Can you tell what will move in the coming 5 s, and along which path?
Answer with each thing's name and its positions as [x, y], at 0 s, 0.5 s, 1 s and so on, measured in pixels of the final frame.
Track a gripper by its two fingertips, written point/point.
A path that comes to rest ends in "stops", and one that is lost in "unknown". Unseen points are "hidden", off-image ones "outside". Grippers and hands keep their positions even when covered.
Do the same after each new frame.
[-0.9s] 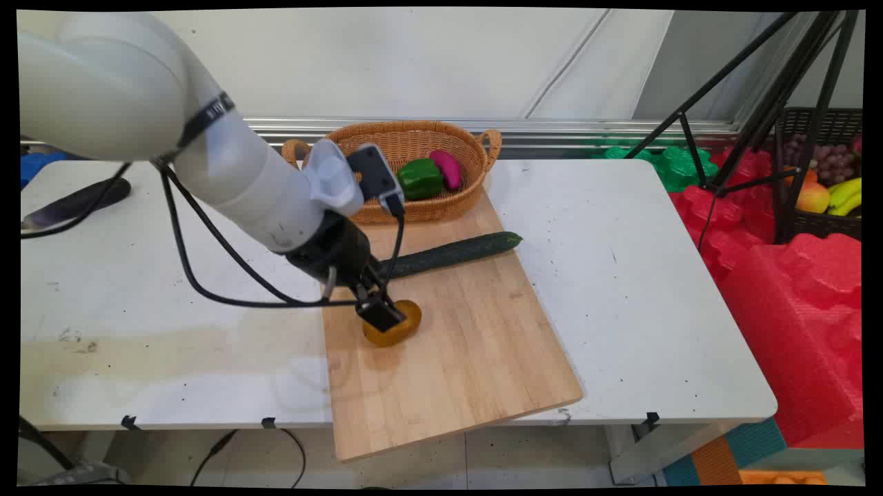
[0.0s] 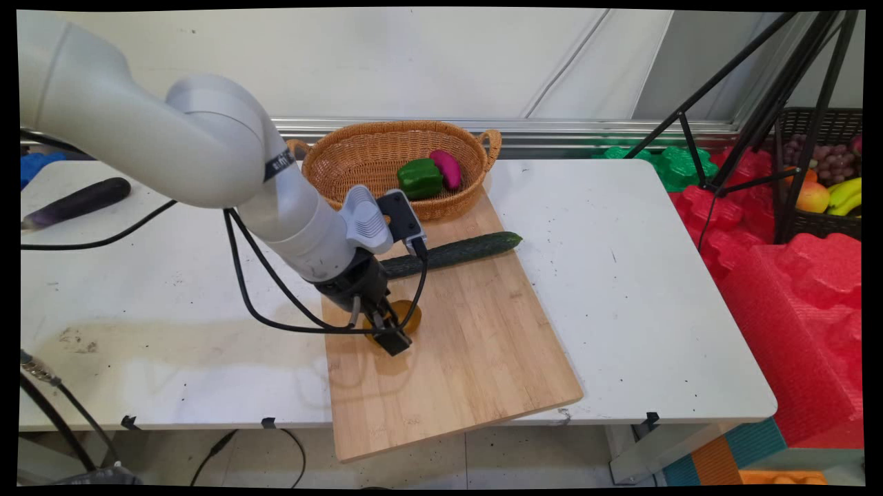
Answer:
yellow-brown potato: [392, 322] [393, 322] [394, 318] [406, 300] [424, 256] [434, 195] [433, 158] [429, 128] [418, 110] [403, 127] [399, 146]
black robot gripper: [402, 349]/[385, 309] [397, 345]/[386, 311] [396, 337]/[388, 308] [405, 322]/[398, 292] [424, 277]/[415, 247] [441, 213]/[430, 185] [442, 173]/[430, 148] [439, 139]/[426, 118] [428, 120]/[415, 101] [414, 136]/[401, 118] [410, 153]/[397, 136]

